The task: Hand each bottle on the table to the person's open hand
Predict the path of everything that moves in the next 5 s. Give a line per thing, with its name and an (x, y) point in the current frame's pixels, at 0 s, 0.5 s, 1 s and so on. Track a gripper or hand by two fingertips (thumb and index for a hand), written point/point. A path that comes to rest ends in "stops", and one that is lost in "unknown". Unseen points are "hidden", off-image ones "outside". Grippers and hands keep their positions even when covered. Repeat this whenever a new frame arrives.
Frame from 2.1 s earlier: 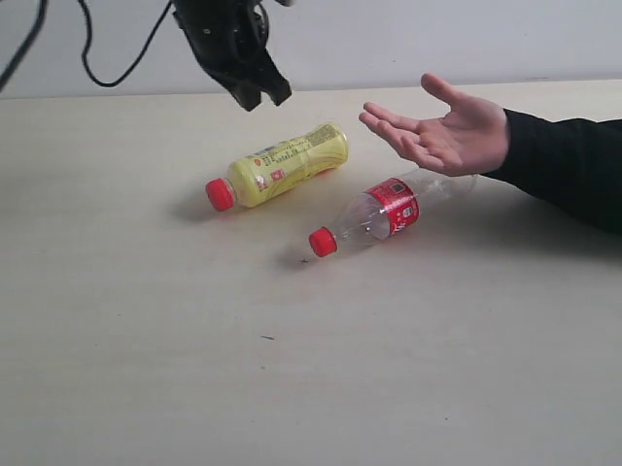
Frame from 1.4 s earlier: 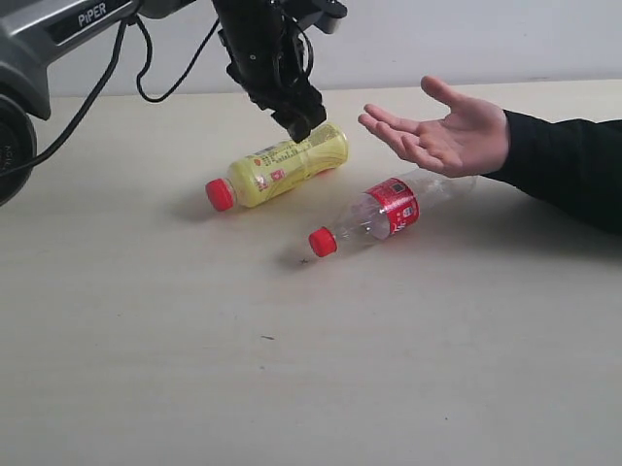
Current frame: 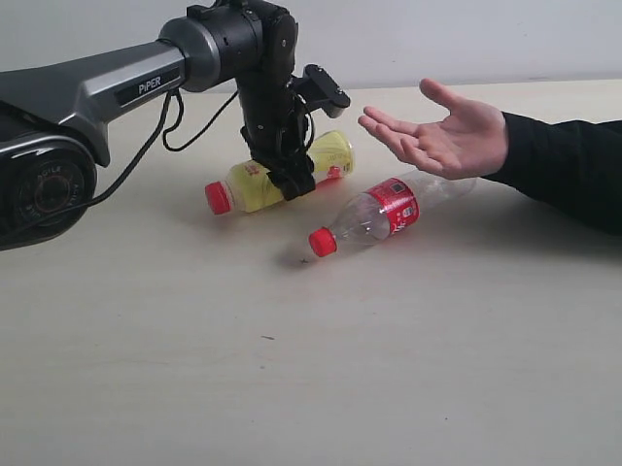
yellow bottle with red cap: (284, 174) (253, 90) (244, 95) (249, 168) (318, 151) (419, 118) (463, 116) (464, 116) (468, 109) (475, 102) (481, 84)
person's hand: (423, 84)/(365, 110) (422, 85)/(365, 111) (422, 85)/(364, 112) (422, 86)/(364, 113) (424, 89)/(367, 117) (428, 102)/(370, 131) (432, 118)/(372, 146) (432, 115)/(376, 142) (432, 113)/(378, 137) stops
robot's left gripper: (280, 165)/(299, 197) (256, 136)/(280, 169) (239, 60)/(296, 78) (216, 185)/(285, 196) (287, 147)/(358, 126) (417, 152)/(476, 108) (449, 151)/(506, 111) (453, 132)/(510, 91) (455, 131)/(512, 89) (460, 134)/(519, 95) (464, 104)/(532, 69)

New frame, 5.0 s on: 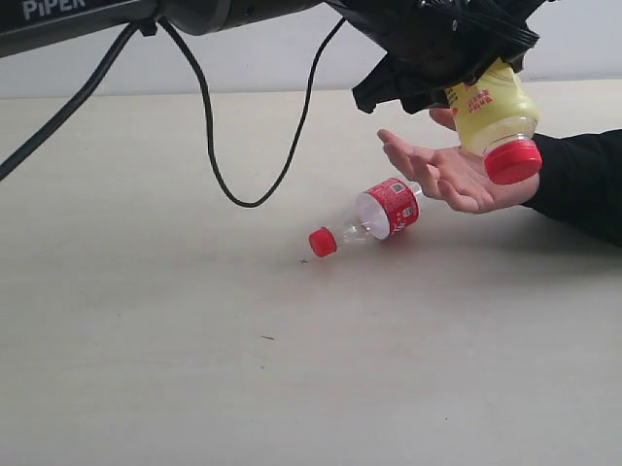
yellow bottle with red cap: (481, 84) (482, 114) (483, 144) (485, 152) (486, 153) (486, 154) (481, 154) (476, 155) hidden hidden hidden
person's hand: (431, 113)/(379, 133) (436, 119)/(383, 141) (442, 125)/(386, 149) (439, 124)/(379, 142) (439, 124)/(380, 143) (439, 124)/(382, 146) (435, 124)/(383, 146) (431, 124)/(382, 142) outside outside outside
robot's left gripper: (464, 104)/(532, 69) (469, 131)/(537, 95) (463, 165)/(528, 132) (467, 169)/(530, 139) (468, 168)/(530, 140) (463, 168)/(538, 136) (465, 156)/(544, 123) (466, 96)/(545, 62) (333, 69)/(334, 69) (238, 228)/(239, 229) (53, 304)/(53, 305)

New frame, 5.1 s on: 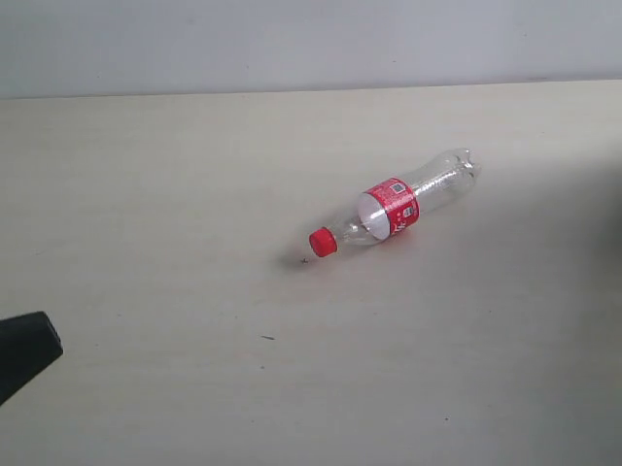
robot's left gripper: (52, 335)/(53, 336) (61, 367)/(61, 368) (61, 369)/(62, 370) (61, 369)/(61, 370) (61, 370)/(61, 370) (61, 370)/(61, 370) (61, 370)/(61, 371) (61, 370)/(61, 371) (61, 370)/(61, 371) (45, 360)/(45, 361) (131, 110)/(131, 110)

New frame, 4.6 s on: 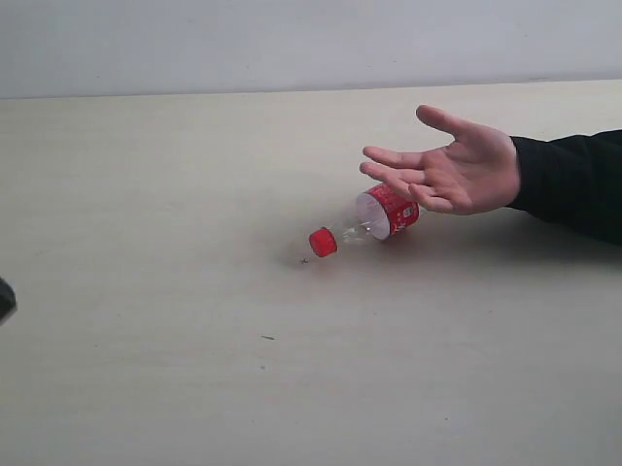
person's hand: (419, 111)/(364, 150) (421, 107)/(368, 145) (423, 105)/(370, 141) (423, 105)/(371, 141) (425, 104)/(375, 136) (427, 104)/(380, 130) (428, 105)/(387, 126) stops
robot's left gripper: (3, 300)/(3, 300) (139, 117)/(140, 117) (198, 118)/(199, 118) (152, 34)/(152, 34) (262, 196)/(262, 196) (290, 167)/(315, 206) (325, 184)/(353, 238) (348, 204)/(372, 261) (335, 213)/(360, 267) (330, 225)/(354, 277) (332, 233)/(346, 261)

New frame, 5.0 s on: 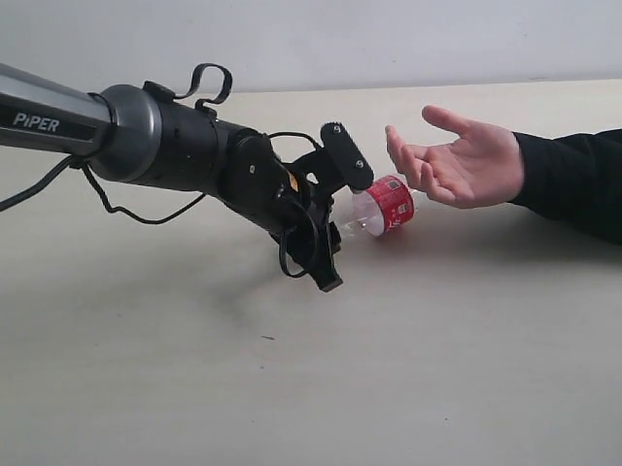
clear cola bottle with red label: (395, 199) (350, 151) (296, 74) (277, 46) (341, 52) (404, 64) (456, 86) (477, 116) (486, 134) (467, 153) (462, 161)
person's hand: (425, 113)/(388, 128) (425, 113)/(387, 130) (424, 116)/(384, 135) (424, 116)/(383, 136) (424, 116)/(383, 136) (425, 116)/(384, 136) (425, 117)/(386, 137) (426, 119)/(387, 138) (426, 121)/(389, 138) (426, 129)/(390, 141) (426, 133)/(398, 144)
robot's left gripper: (332, 233)/(346, 261) (284, 193)/(302, 217) (250, 139)/(277, 159) (223, 145)/(263, 149) (343, 174)/(387, 161) (408, 230)/(459, 221) (490, 201)/(553, 194) (510, 234)/(568, 229) (533, 247)/(589, 242) (518, 260)/(569, 252) (512, 272)/(559, 261)

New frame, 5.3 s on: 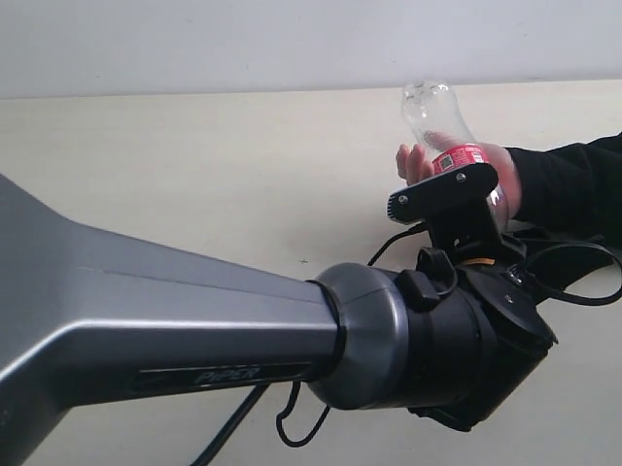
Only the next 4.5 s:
clear cola bottle with red label: (459, 166) (478, 147) (544, 98) (614, 53) hidden hidden hidden hidden hidden hidden
person's hand: (427, 135)/(402, 147) (427, 115)/(415, 140) (482, 57)/(476, 84) (564, 0)/(548, 12) outside outside outside outside outside outside
robot's left gripper: (507, 277)/(570, 262) (492, 282)/(586, 260) (510, 250)/(613, 226) (529, 161)/outside (427, 85)/(428, 85) (210, 163)/(210, 163) (143, 196)/(144, 196) (139, 192)/(140, 193) outside outside

